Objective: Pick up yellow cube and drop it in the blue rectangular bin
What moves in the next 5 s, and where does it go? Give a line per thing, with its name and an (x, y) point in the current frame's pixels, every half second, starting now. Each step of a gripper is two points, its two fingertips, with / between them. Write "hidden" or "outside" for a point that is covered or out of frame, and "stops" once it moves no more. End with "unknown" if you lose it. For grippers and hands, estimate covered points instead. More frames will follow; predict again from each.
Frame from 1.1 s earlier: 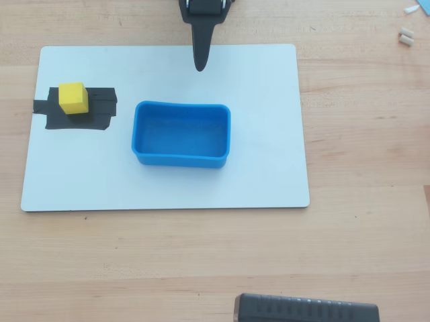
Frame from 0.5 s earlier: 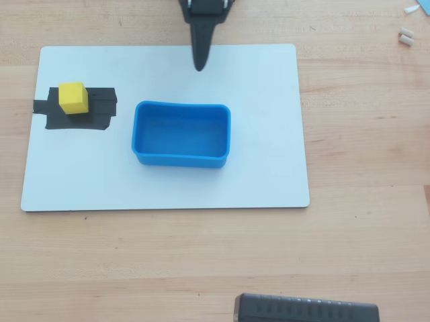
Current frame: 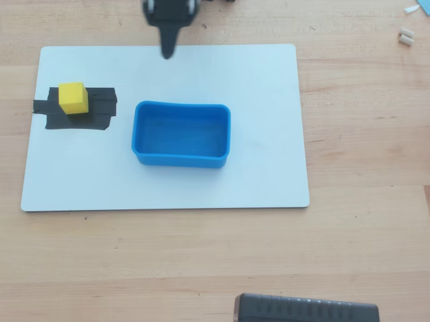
yellow cube: (73, 98) (73, 98) (73, 98) (73, 98) (73, 98) (70, 92) (69, 90) stops
gripper: (166, 54)/(166, 54) (98, 60)/(98, 60) (62, 72)/(62, 84) (69, 75)/(67, 110) (85, 84)/(84, 118) (94, 84)/(93, 96) (83, 69)/(74, 113) (72, 55)/(60, 99) (70, 62)/(58, 106) (69, 68)/(58, 107) (74, 73)/(67, 101)

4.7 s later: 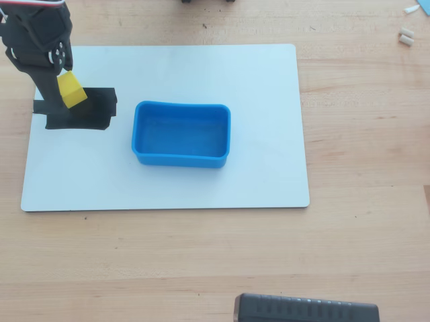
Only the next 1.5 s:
yellow cube: (69, 90) (71, 87) (114, 105) (157, 123)
gripper: (70, 71)/(60, 107) (75, 72)/(68, 100) (111, 66)/(106, 98) (168, 87)/(169, 120)

